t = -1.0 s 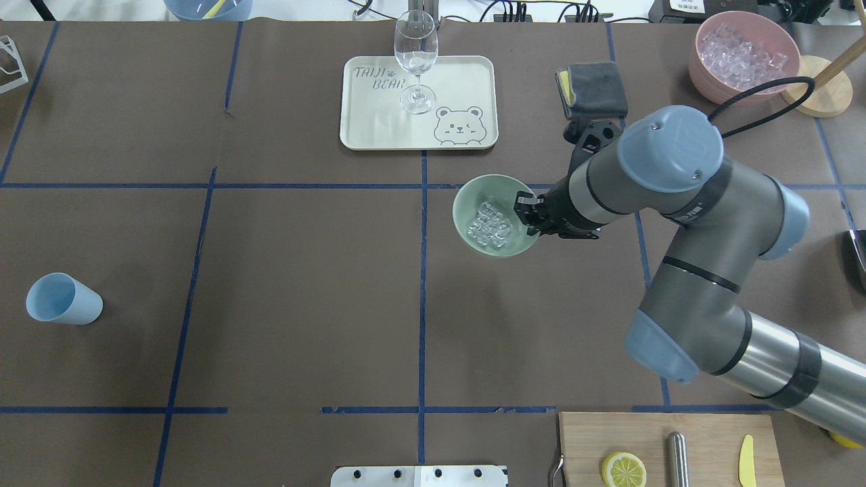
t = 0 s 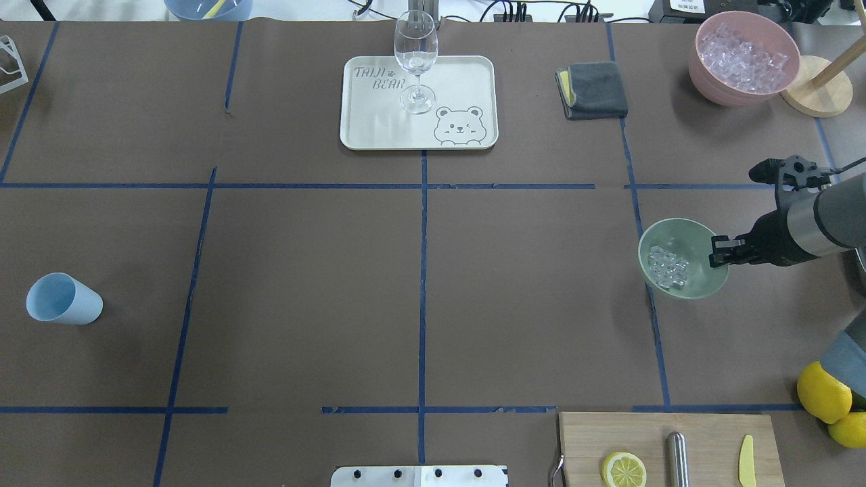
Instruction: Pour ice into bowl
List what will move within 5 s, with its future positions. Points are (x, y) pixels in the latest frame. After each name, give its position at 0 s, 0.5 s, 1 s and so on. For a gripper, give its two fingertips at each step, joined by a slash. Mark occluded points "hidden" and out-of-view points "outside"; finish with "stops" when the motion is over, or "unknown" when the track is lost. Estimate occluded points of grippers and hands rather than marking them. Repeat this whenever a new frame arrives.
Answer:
green bowl with ice: (682, 258) (713, 273) stops
robot's right gripper: (715, 263)/(717, 263) (755, 283)/(757, 283) (749, 277)/(751, 277) (739, 270)/(755, 272) (770, 233)/(815, 242) (854, 208)/outside outside outside outside stops

